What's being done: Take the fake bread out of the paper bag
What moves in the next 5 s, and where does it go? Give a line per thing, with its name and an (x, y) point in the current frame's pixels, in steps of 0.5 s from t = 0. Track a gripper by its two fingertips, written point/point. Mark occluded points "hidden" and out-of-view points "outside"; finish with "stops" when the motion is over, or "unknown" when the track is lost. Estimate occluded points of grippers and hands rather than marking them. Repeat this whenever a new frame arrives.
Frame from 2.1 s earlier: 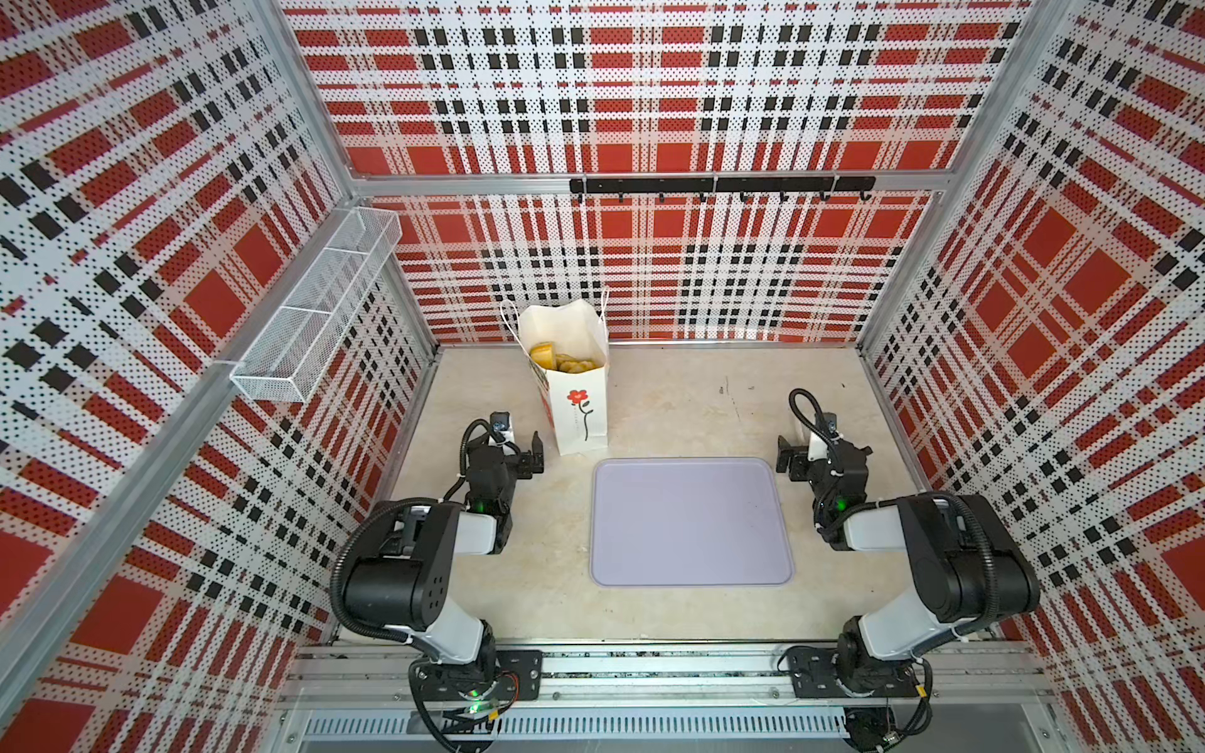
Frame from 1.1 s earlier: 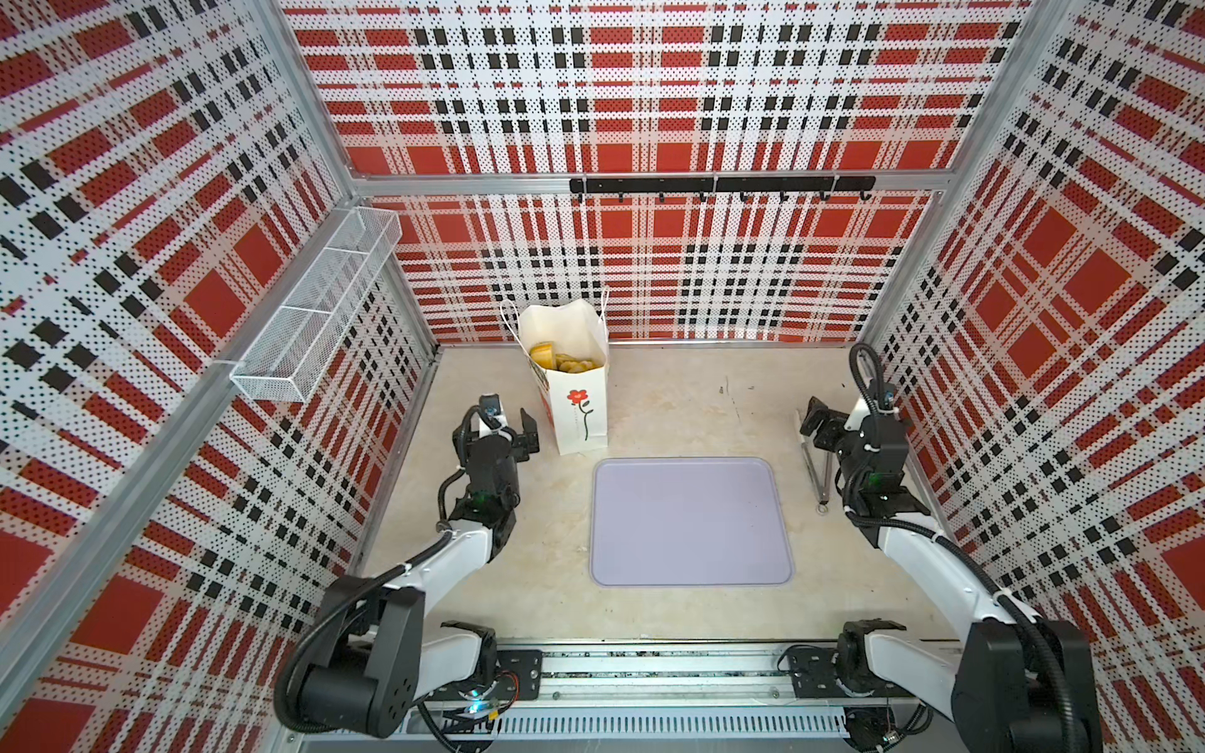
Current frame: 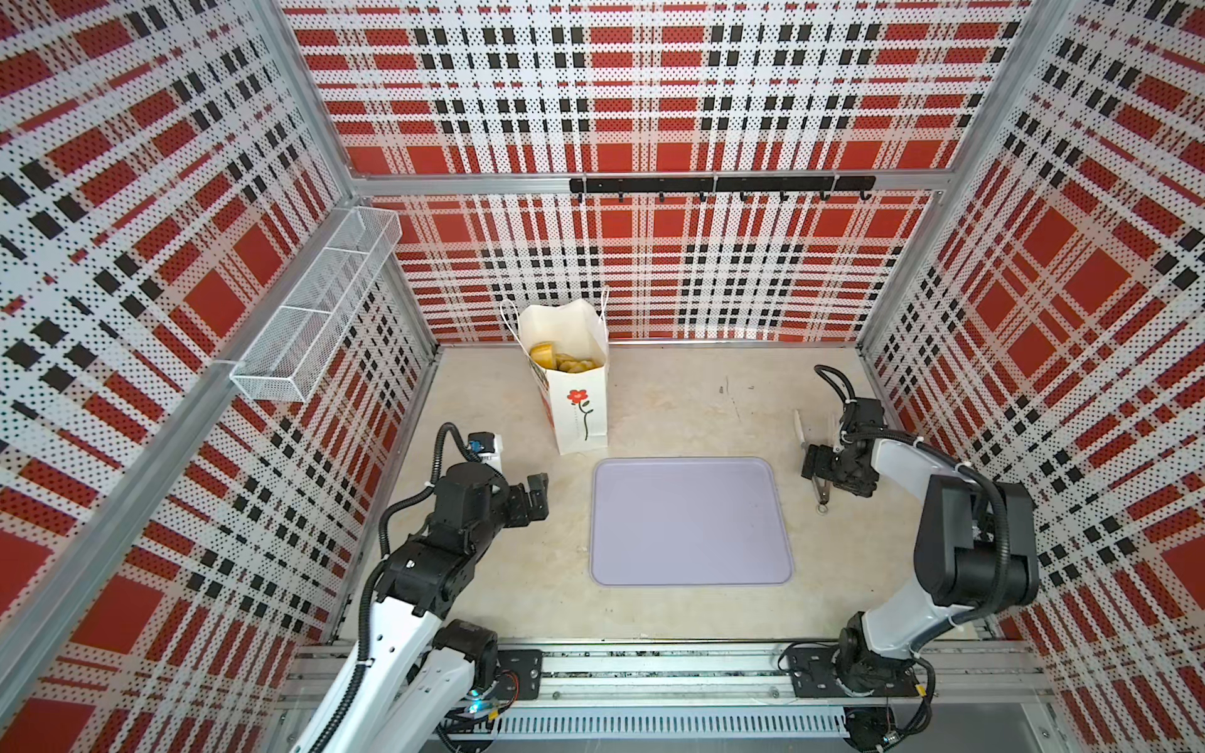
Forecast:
white-tipped tongs: (815, 463) (815, 463) (817, 464) (819, 463) (819, 457) (818, 459) (813, 460) (803, 473) (796, 478) stops
robot's left gripper: (495, 483)/(545, 479) (525, 488)/(574, 495) (541, 494)/(589, 508) (543, 495)/(590, 514) (547, 497)/(593, 517) (547, 498)/(593, 519) (475, 422)/(535, 417) (502, 353)/(546, 342) (517, 357)/(551, 351) (512, 357)/(532, 352) (527, 356)/(530, 355)
robot's right gripper: (805, 473)/(843, 485) (805, 471)/(831, 476) (808, 476)/(827, 479) (816, 472)/(828, 474) (815, 464)/(831, 468) (818, 473)/(834, 476) (813, 475)/(824, 478) (805, 490)/(816, 493) (798, 493)/(811, 495) stops

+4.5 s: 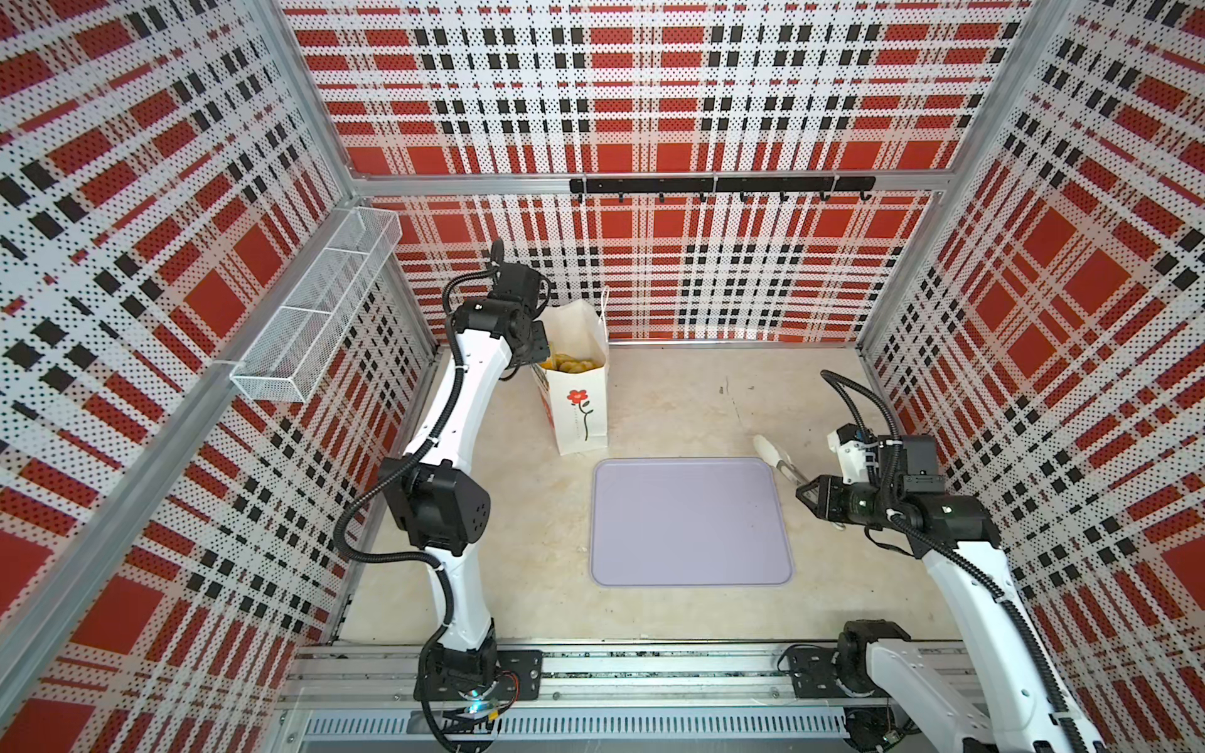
floral paper bag: (569, 376) (569, 376) (550, 378) (512, 371) (522, 391) (557, 418) (552, 425) stops
white-tipped tongs: (795, 478) (793, 480) (791, 480) (782, 483) (769, 477) (710, 465) (648, 476) (629, 450) (616, 442) (610, 448) (612, 459)
yellow fake bread 1: (544, 356) (544, 356) (535, 353) (506, 352) (532, 385) (572, 414) (574, 429) (574, 433) (576, 436) (580, 440) (587, 447)
yellow fake bread 2: (567, 365) (567, 365) (537, 367) (504, 370) (527, 401) hidden hidden hidden hidden hidden hidden
yellow fake bread 3: (586, 367) (586, 367) (557, 368) hidden hidden hidden hidden hidden hidden hidden hidden
robot's left gripper: (512, 357)/(532, 352) (527, 356)/(530, 355) (511, 351)/(511, 351) (467, 322)/(467, 322) (503, 368)/(503, 368) (546, 405)/(546, 405) (551, 420)/(551, 420) (554, 423)/(554, 423) (556, 425)/(556, 425) (560, 430)/(561, 430) (562, 435)/(562, 435)
robot's right gripper: (797, 494)/(809, 496) (795, 497)/(808, 499) (794, 498)/(806, 499) (786, 502)/(798, 502) (779, 505)/(790, 505) (718, 482)/(725, 483) (653, 485)/(663, 485) (635, 462)/(647, 461) (619, 453)/(634, 452) (618, 460)/(630, 458) (618, 475)/(628, 473)

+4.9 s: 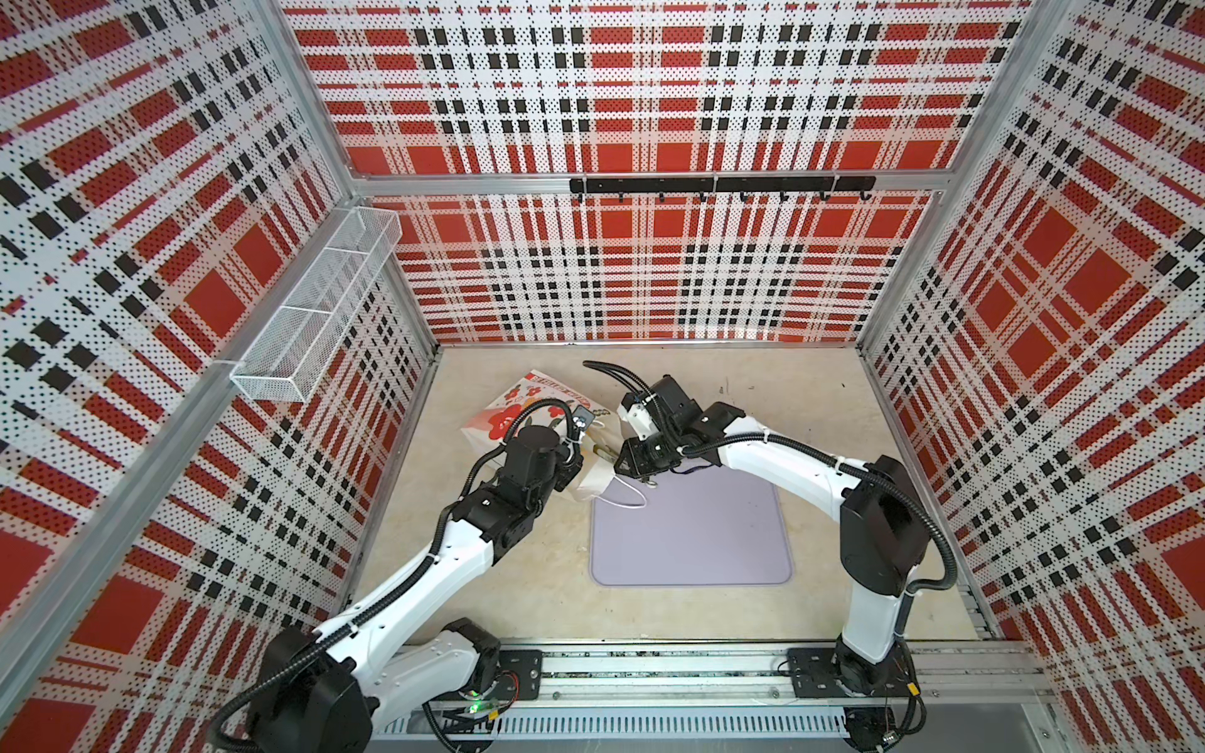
white-tipped tongs: (608, 454) (627, 478) (692, 492) (738, 502) (729, 501) (710, 504) (648, 499) (606, 484) (615, 487) (623, 489) (660, 511)
yellow fake bread 1: (586, 444) (593, 459) (660, 473) (723, 484) (714, 487) (703, 493) stops
robot's right gripper: (615, 471)/(626, 469) (638, 494)/(648, 491) (709, 507)/(721, 503) (747, 520)/(760, 515) (739, 520)/(755, 514) (727, 517)/(743, 511) (651, 515)/(663, 513) (607, 496)/(619, 498) (598, 501)/(608, 503) (621, 503)/(628, 504) (671, 523)/(679, 522)

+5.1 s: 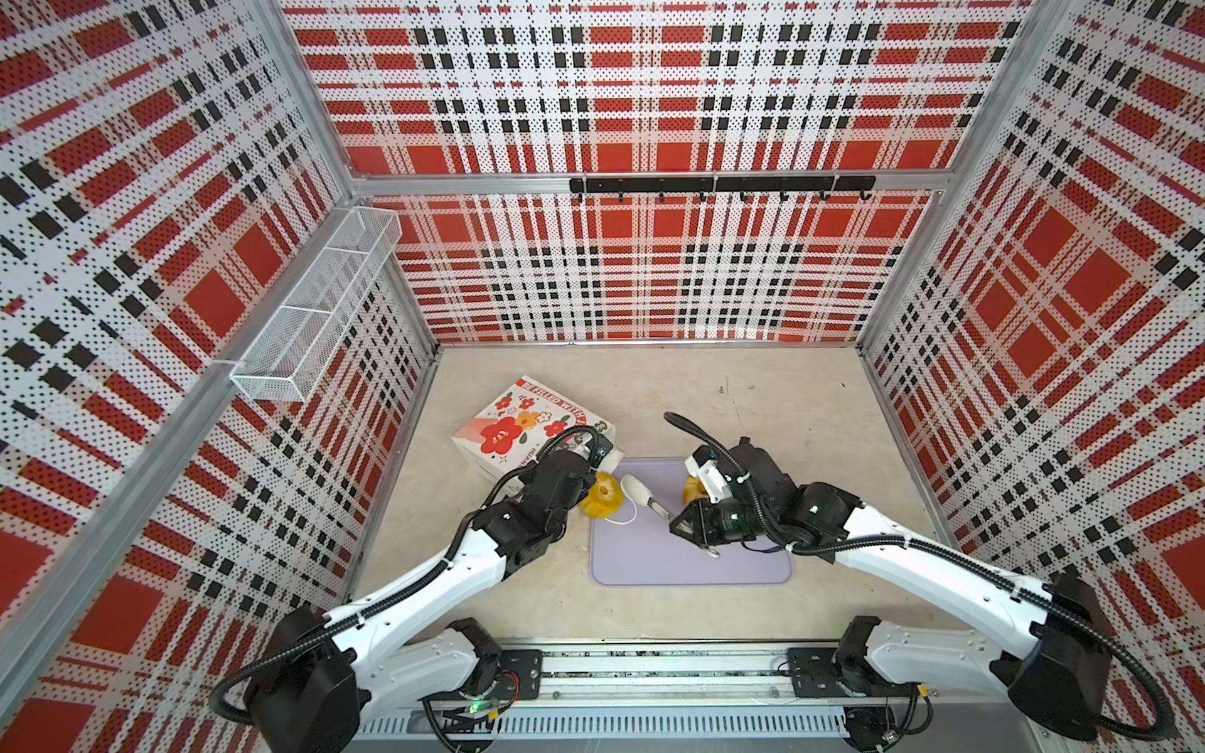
white-tipped tongs: (668, 516) (646, 529) (644, 565) (644, 569) (644, 572) (646, 567) (656, 565) (650, 552) (642, 535) (639, 526) (640, 522)
robot's right gripper: (671, 530)/(678, 530) (652, 539)/(670, 539) (641, 532)/(665, 531) (664, 594)/(695, 558) (649, 617)/(666, 581) (662, 601)/(673, 582) (667, 584)/(678, 570) (662, 572)/(677, 561) (652, 556)/(668, 548) (648, 540)/(665, 535) (644, 534)/(656, 532)

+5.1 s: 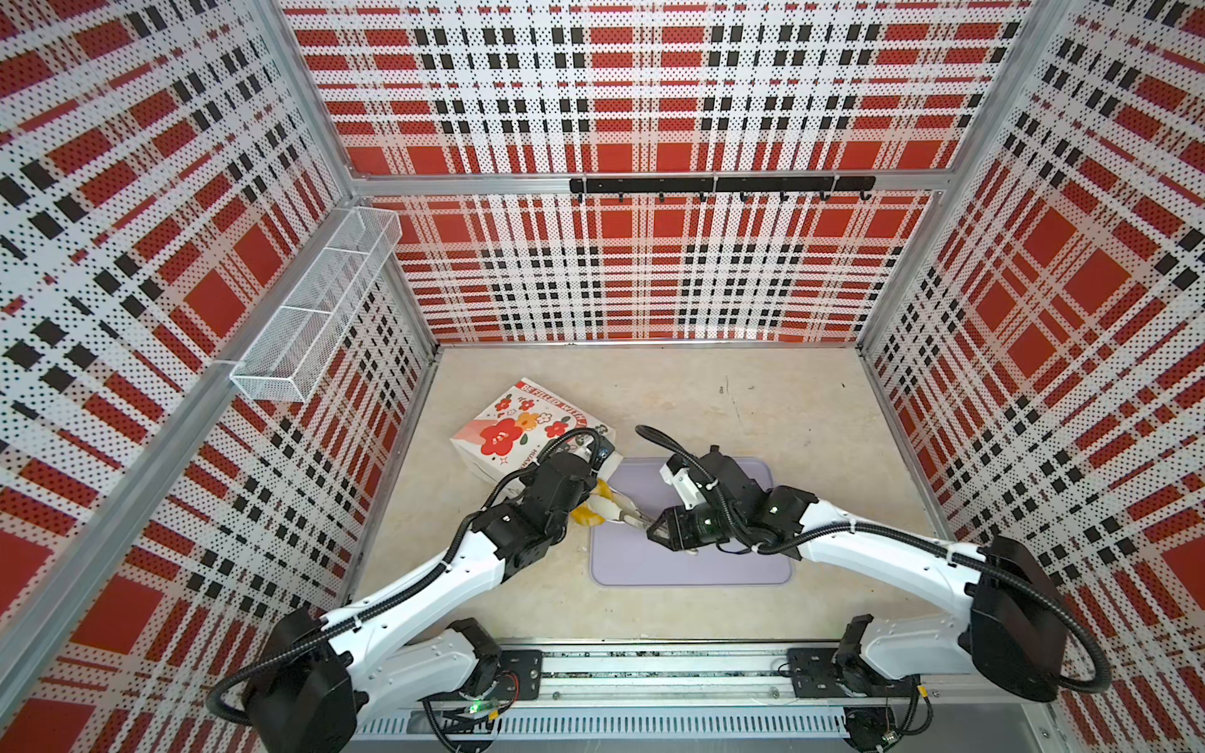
white-tipped tongs: (640, 521) (701, 522) (761, 523) (803, 521) hidden hidden (730, 514) (743, 519) (749, 520) (744, 521) (660, 508)
yellow fake bread 2: (595, 503) (663, 501) (731, 499) (780, 497) hidden hidden hidden (728, 484) (739, 481) stops
robot's right gripper: (649, 535)/(661, 533) (707, 538)/(718, 536) (803, 543)/(819, 542) (818, 540)/(834, 537) (774, 529)/(788, 521) (744, 521)/(757, 514) (733, 529)/(746, 524) (743, 543)/(754, 539) (770, 547)/(781, 545) (749, 540)/(759, 539) (656, 519)/(664, 518)

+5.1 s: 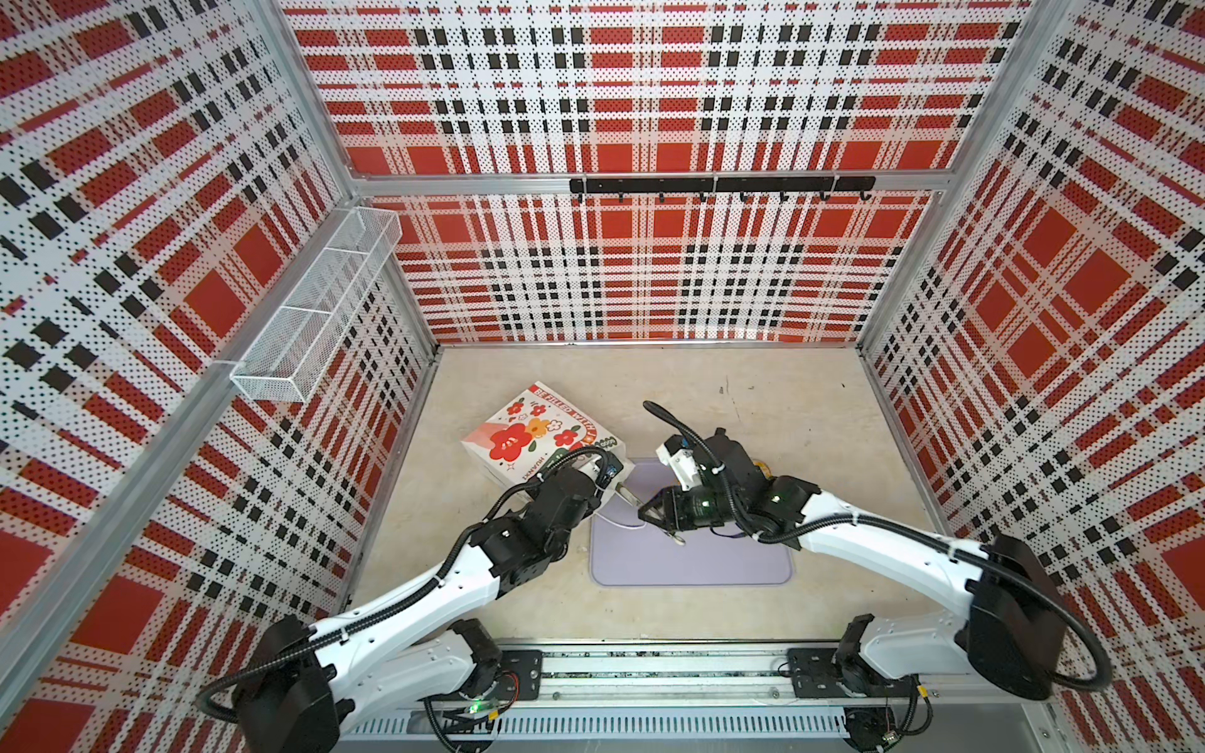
floral paper bag: (546, 444) (546, 444) (546, 444) (545, 444) (542, 443) (543, 444) (533, 443) (522, 449) (513, 455) stops
white-tipped tongs: (636, 505) (602, 485) (596, 479) (594, 478) (588, 470) (623, 495) (656, 516) (676, 522) (680, 522) (698, 533) (719, 544)
yellow fake bread 3: hidden hidden hidden hidden hidden hidden (618, 484) (630, 484) (636, 487) (645, 496) (657, 505)
robot's left gripper: (567, 467)/(567, 467) (567, 468)/(567, 468) (567, 468)/(567, 468) (567, 468)/(567, 468) (565, 464)/(565, 464) (566, 466)/(566, 466) (555, 461)/(555, 462) (539, 462)/(539, 462) (517, 466)/(517, 466) stops
robot's right gripper: (639, 516)/(646, 515) (601, 498)/(611, 498) (603, 496)/(615, 494) (605, 494)/(618, 491) (594, 484)/(601, 482) (628, 511)/(635, 509) (663, 539)/(669, 537) (696, 543)/(703, 542) (676, 538)/(682, 538) (705, 555)/(718, 556) (729, 554)/(740, 554)

